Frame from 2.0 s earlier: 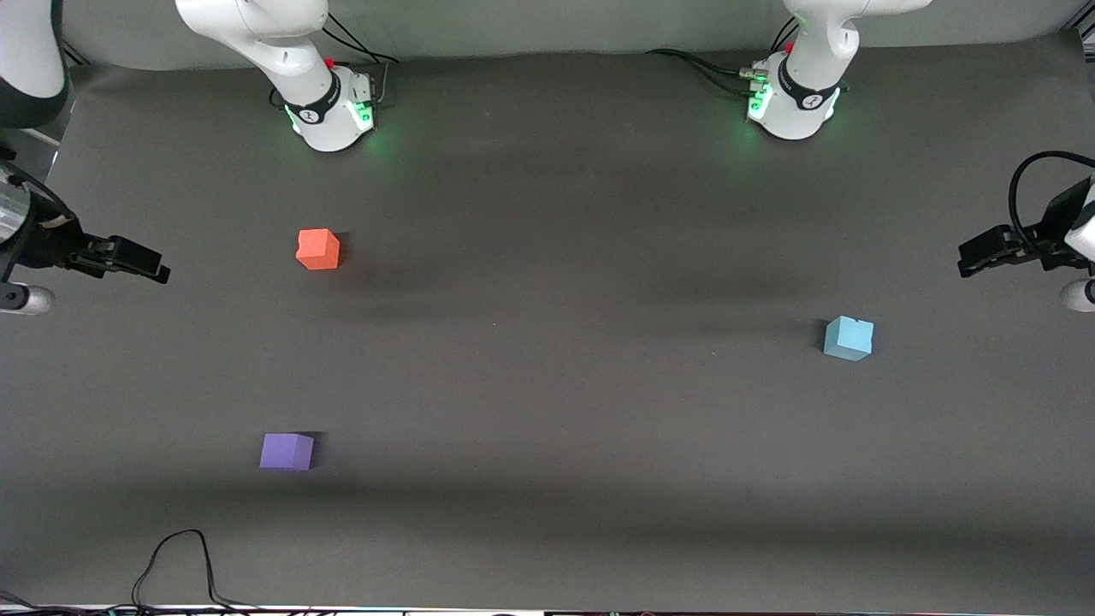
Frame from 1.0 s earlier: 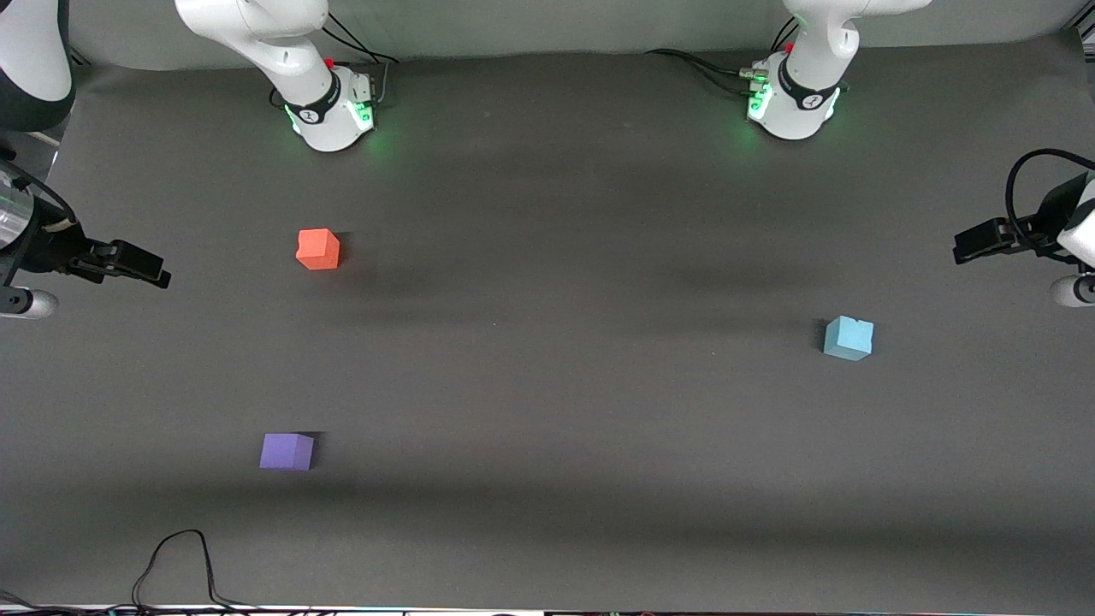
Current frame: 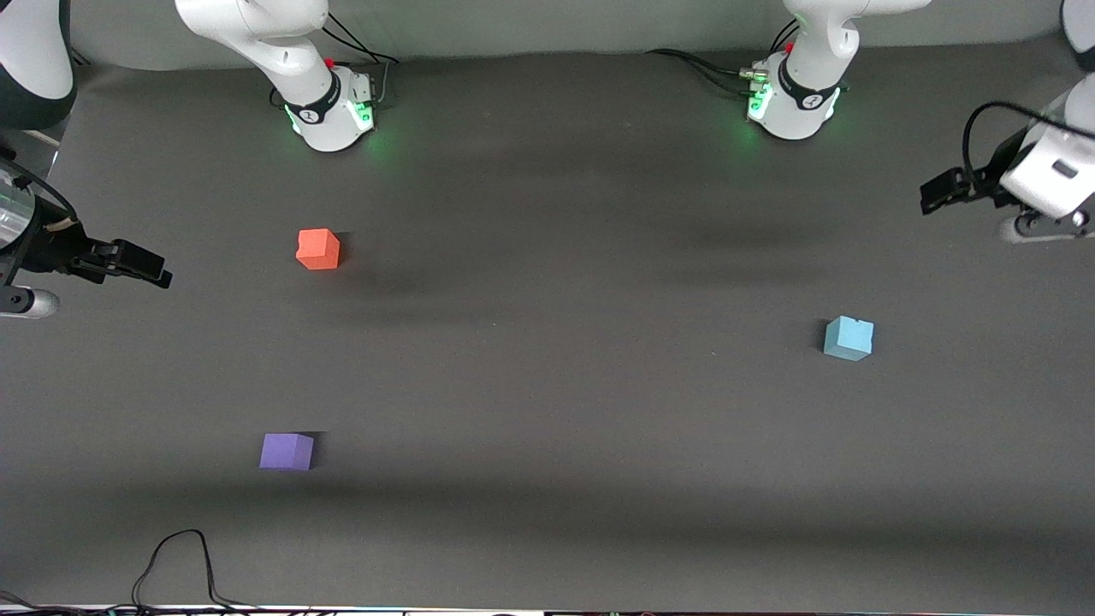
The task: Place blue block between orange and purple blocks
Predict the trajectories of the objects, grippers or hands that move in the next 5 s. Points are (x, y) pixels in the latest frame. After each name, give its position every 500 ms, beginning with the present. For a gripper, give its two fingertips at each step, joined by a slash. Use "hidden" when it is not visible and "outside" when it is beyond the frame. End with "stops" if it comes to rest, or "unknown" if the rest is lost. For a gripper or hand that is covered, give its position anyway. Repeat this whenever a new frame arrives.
light blue block: (849, 337) (849, 337) (849, 337) (849, 337) (851, 338) (884, 319) (941, 259) (901, 230) (731, 256) (573, 265) hidden
robot's left gripper: (926, 208)/(993, 202) (882, 292)/(938, 291) (847, 328)/(897, 331) (832, 338)/(879, 341) (835, 341)/(868, 343) (859, 330)/(890, 332) (929, 252)/(969, 253) (908, 226)/(949, 225) (700, 263)/(737, 254) (554, 268)/(583, 255) (517, 288)/(542, 274)

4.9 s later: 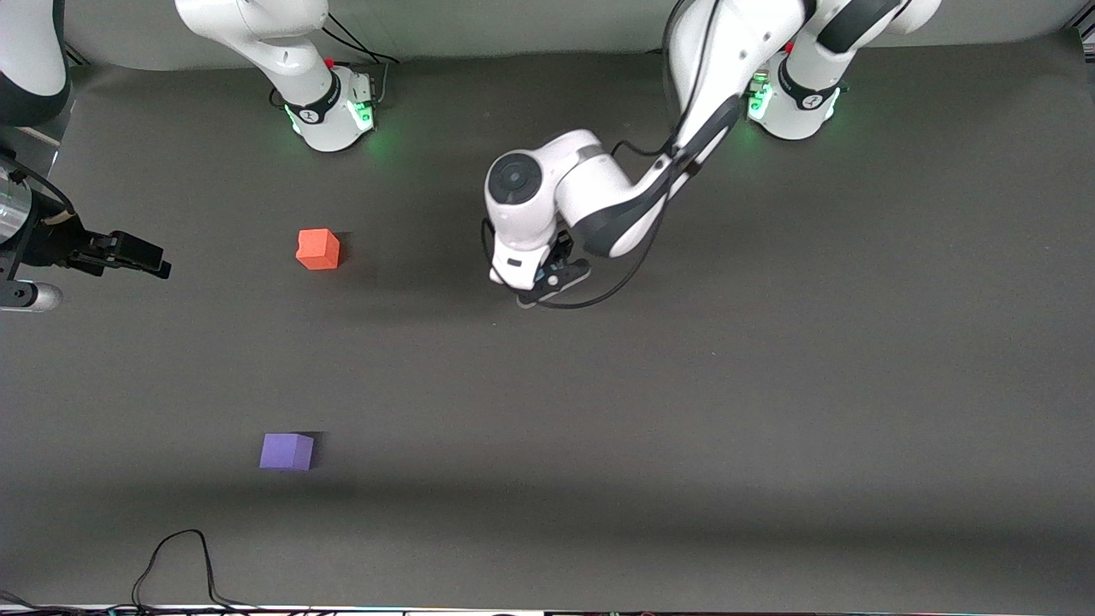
robot's left gripper: (523, 282)/(548, 268) (506, 301)/(530, 288) (533, 313)/(572, 290) (686, 335)/(742, 309) (861, 320)/(929, 304) (955, 281)/(1032, 276) (962, 275)/(1041, 270) (965, 276)/(1044, 271) (995, 272)/(1078, 264) (1019, 267)/outside (1022, 264)/outside
robot's right gripper: (106, 270)/(166, 272) (105, 269)/(166, 272) (104, 269)/(165, 271) (103, 261)/(164, 263) (108, 261)/(169, 262) (116, 262)/(175, 263) (118, 262)/(177, 263) (217, 268)/(275, 269) (376, 281)/(432, 284) (474, 278)/(520, 293) (504, 286)/(541, 308)

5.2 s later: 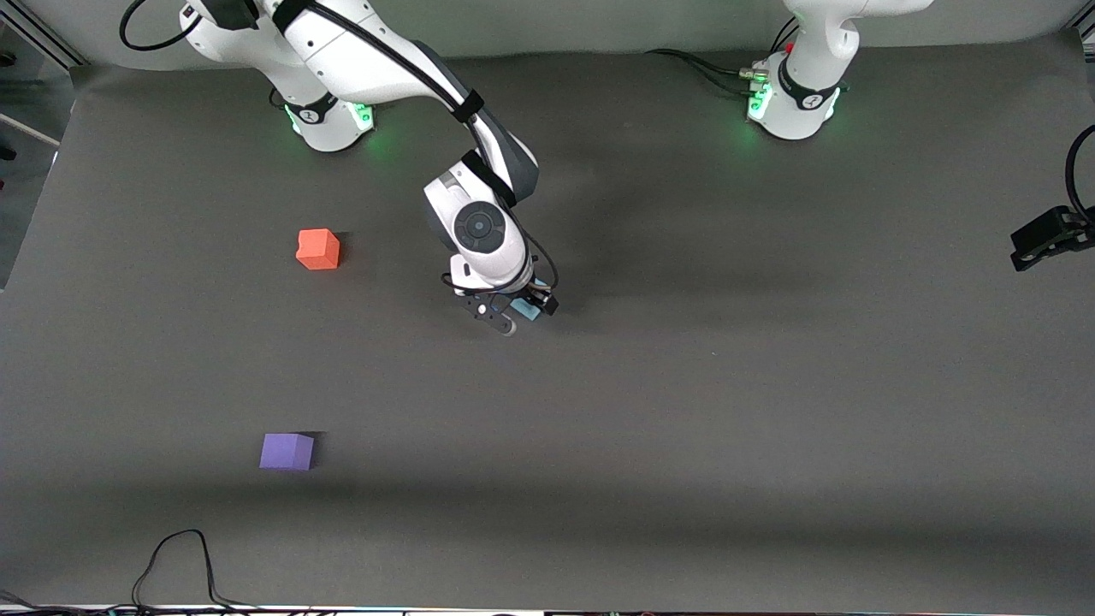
light blue block: (529, 294) (527, 294) (482, 302) (369, 325) (306, 342) stops
robot's left gripper: (1020, 263)/outside (994, 265)/(1076, 257) (984, 252)/(1063, 244) (982, 254)/(1061, 247) (981, 255)/(1060, 247) (981, 255)/(1060, 247) (981, 255)/(1060, 247) (980, 255)/(1059, 247) (980, 255)/(1059, 247) (974, 257)/(1050, 251) (973, 258)/(1049, 251)
robot's right gripper: (507, 285)/(543, 308) (514, 289)/(536, 302) (487, 294)/(511, 303) (338, 327)/(366, 331) (284, 346)/(311, 347) (288, 347)/(313, 349) (298, 347)/(323, 348) (285, 349)/(329, 350) (242, 347)/(288, 348) (189, 336)/(240, 336) (141, 322)/(196, 323)

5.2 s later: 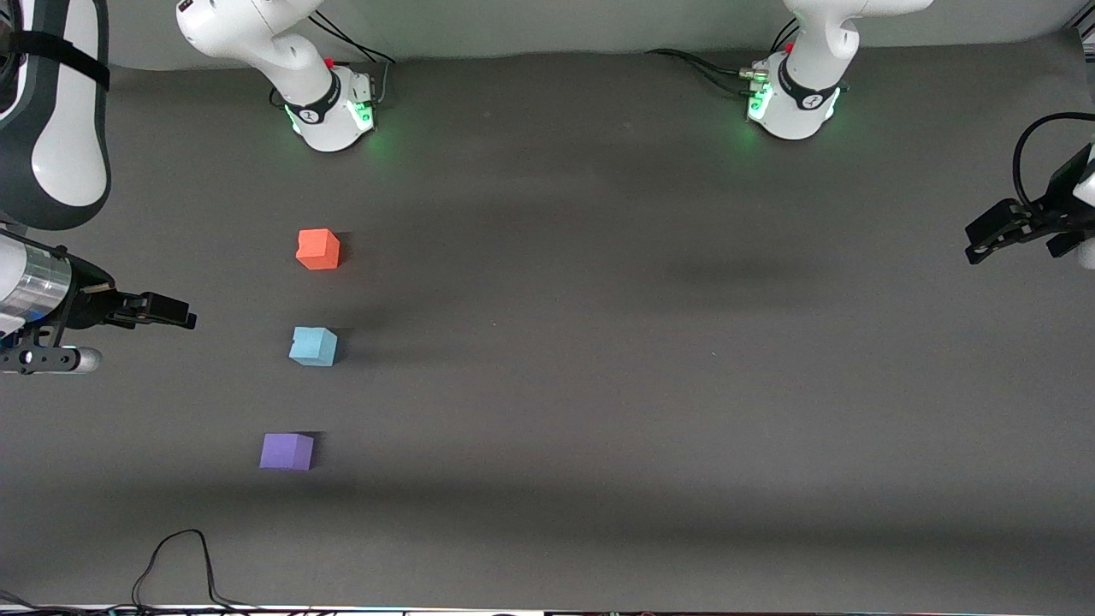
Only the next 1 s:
robot's right gripper: (137, 322)/(192, 322) (120, 317)/(176, 318) (111, 303)/(170, 303)

